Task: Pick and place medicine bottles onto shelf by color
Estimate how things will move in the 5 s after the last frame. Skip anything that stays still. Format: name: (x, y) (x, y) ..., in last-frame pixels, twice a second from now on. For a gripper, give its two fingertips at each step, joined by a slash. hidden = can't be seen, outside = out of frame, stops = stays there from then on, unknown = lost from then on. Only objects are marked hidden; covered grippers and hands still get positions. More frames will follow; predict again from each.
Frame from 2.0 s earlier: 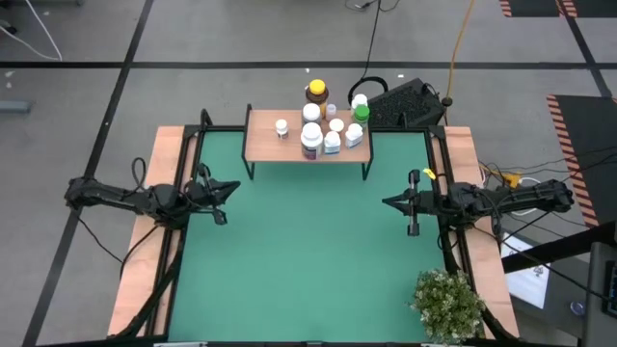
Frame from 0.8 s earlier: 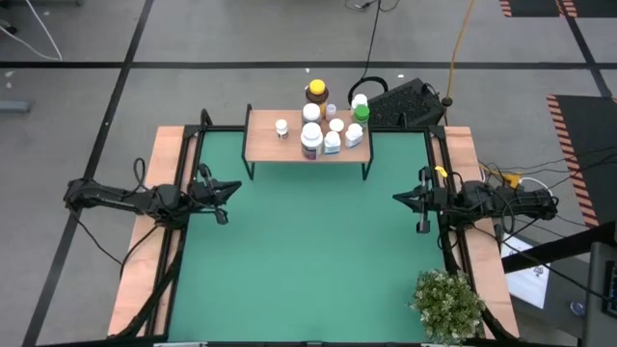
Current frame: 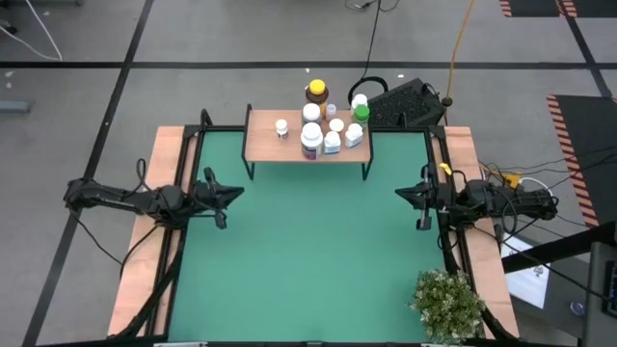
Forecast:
robot's right gripper: (397, 191)/(397, 191) (393, 202)/(393, 202) (390, 204)/(390, 204) (389, 205)/(389, 205) stops

